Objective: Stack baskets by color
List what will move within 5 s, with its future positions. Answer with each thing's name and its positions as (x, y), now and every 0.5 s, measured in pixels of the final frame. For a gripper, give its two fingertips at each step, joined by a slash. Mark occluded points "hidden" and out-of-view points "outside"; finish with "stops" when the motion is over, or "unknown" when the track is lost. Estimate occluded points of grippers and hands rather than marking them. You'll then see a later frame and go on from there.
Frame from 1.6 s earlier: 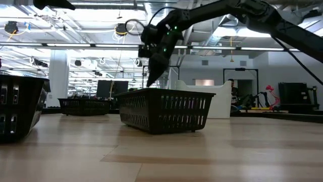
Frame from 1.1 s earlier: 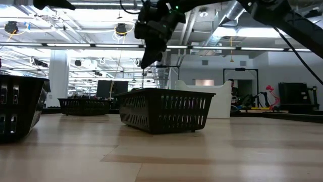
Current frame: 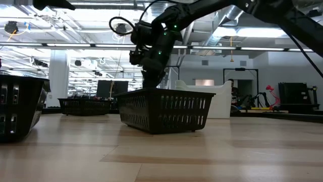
black slotted basket: (85, 107) (85, 107) (85, 107) (85, 107) (85, 107) (86, 107) (99, 107) (110, 107) (115, 108) (121, 108) (121, 108)
robot's left gripper: (76, 10)/outside (77, 11)/outside (90, 29)/(98, 23) (93, 54)/(103, 55) (97, 78)/(106, 82) (95, 105)/(103, 111) (111, 108)/(120, 109) (131, 105)/(137, 103) (155, 94)/(161, 90) (147, 53)/(152, 42) outside
robot's right gripper: (142, 98)/(143, 98) (142, 96)/(144, 96) (152, 75)/(154, 76) (182, 35)/(183, 38) (204, 2)/(206, 5) (224, 3)/(225, 6) outside/(231, 0) outside/(224, 1) (215, 1)/(217, 4) (210, 12)/(215, 16) (178, 53)/(185, 58)

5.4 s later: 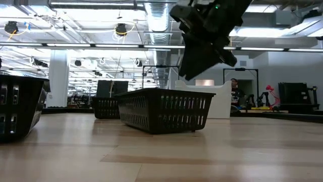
black slotted basket: (164, 110) (165, 103) (166, 96) (153, 77) (140, 58) (135, 60) (135, 76) (134, 89) (134, 102) (133, 107) (133, 107)
black slotted basket: (121, 108) (121, 108) (121, 108) (121, 108) (121, 108) (124, 108) (129, 109) (131, 109) stops
robot's left gripper: outside outside outside outside outside outside outside outside outside (70, 7)/outside (59, 54)/(64, 46)
robot's right gripper: (179, 74)/(185, 79) (173, 75)/(179, 80) (168, 110)/(174, 112) (168, 108)/(169, 108) (138, 47)/(138, 48) (127, 52)/(127, 52) (127, 71)/(127, 71) (131, 76)/(131, 76) (133, 77)/(134, 78) (145, 69)/(145, 72) (212, 53)/(207, 58)

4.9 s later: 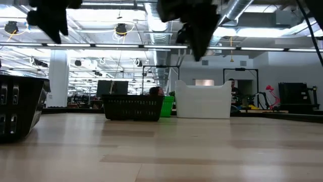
black slotted basket: (10, 108) (10, 108) (42, 109) (85, 110) (131, 110) (134, 110) (134, 110) (134, 110) (132, 105) (131, 72) (135, 40)
robot's left gripper: (60, 45)/(66, 37) (51, 62)/(37, 48) (14, 118)/outside (103, 119)/(77, 120) (151, 99)/(141, 98) (127, 15)/outside outside outside outside outside outside
robot's right gripper: (202, 58)/(197, 63) outside/(221, 8) outside outside outside (213, 29)/(217, 30) (165, 50)/(171, 56) (149, 90)/(161, 96) (150, 107)/(155, 109) (140, 46)/(140, 47) (145, 56)/(146, 56)

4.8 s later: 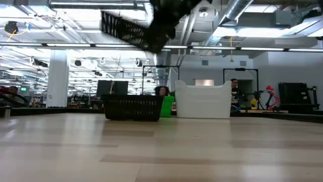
black slotted basket: (133, 107) (137, 107) (140, 107) (146, 107) (165, 107) (168, 108) stops
black slotted basket: (133, 109) (136, 109) (140, 109) (146, 109) (164, 110) (168, 110) stops
black slotted basket: (133, 32) (139, 52) (146, 72) (152, 84) (167, 97) (169, 103) stops
white plastic bin: (203, 100) (203, 100) (203, 100) (203, 100) (206, 101) (210, 101) stops
robot's left gripper: outside outside outside outside outside outside outside outside outside (71, 9)/outside (78, 42)/(72, 27)
robot's right gripper: (142, 35)/(142, 35) (146, 76)/(146, 76) (148, 79)/(148, 79) (152, 82)/(152, 82) (165, 96)/(164, 97) (169, 98)/(169, 99) (162, 77)/(162, 79) outside outside (259, 10)/(256, 16) (253, 37)/(251, 42)

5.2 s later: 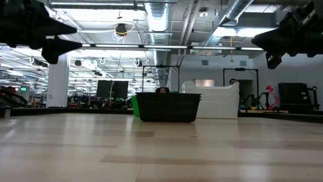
robot's left gripper: (82, 44)/(77, 32) (68, 33)/(46, 17) stops
robot's right gripper: (254, 36)/(251, 41) (256, 45)/(252, 48) stops

